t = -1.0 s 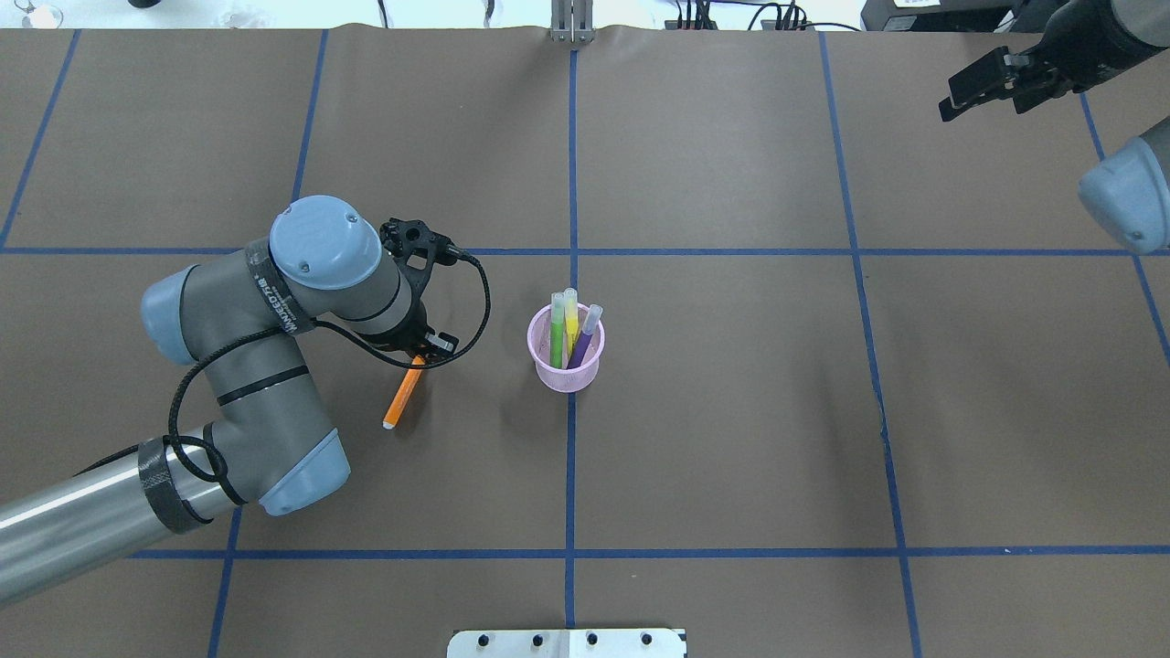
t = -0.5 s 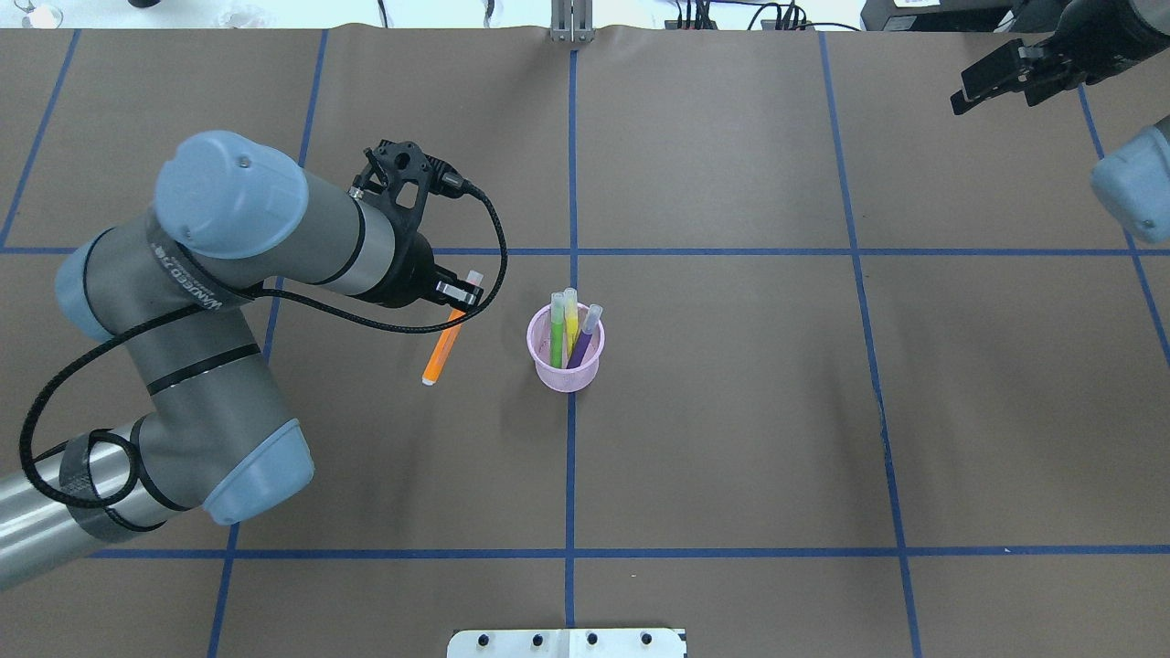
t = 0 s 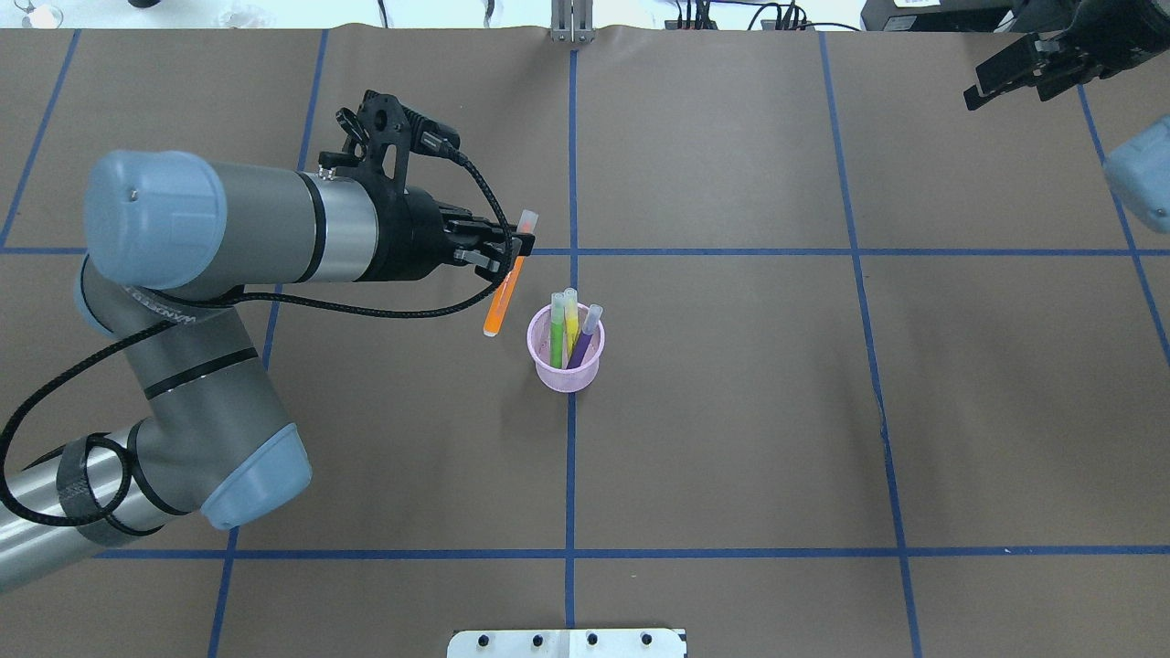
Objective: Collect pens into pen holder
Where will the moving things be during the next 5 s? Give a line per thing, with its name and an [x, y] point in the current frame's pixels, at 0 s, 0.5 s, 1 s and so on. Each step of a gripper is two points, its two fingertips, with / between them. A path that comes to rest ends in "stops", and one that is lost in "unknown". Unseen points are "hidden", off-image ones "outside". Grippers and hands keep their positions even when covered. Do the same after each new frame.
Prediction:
orange highlighter pen: [510, 272] [529, 260] [542, 256] [552, 291] [557, 330] stops
robot's left gripper: [529, 214]/[539, 221] [536, 205]/[545, 212] [542, 227]/[551, 234] [553, 259]/[561, 266] [549, 262]/[568, 279] [503, 260]/[546, 297] [371, 218]/[425, 248] [164, 184]/[229, 221] outside outside outside
robot's right gripper: [971, 102]/[1038, 93] [980, 104]/[1047, 94] [983, 103]/[1051, 93] [984, 104]/[1051, 94] [985, 103]/[1053, 93] [1016, 95]/[1082, 84] [1141, 119]/outside outside outside outside outside

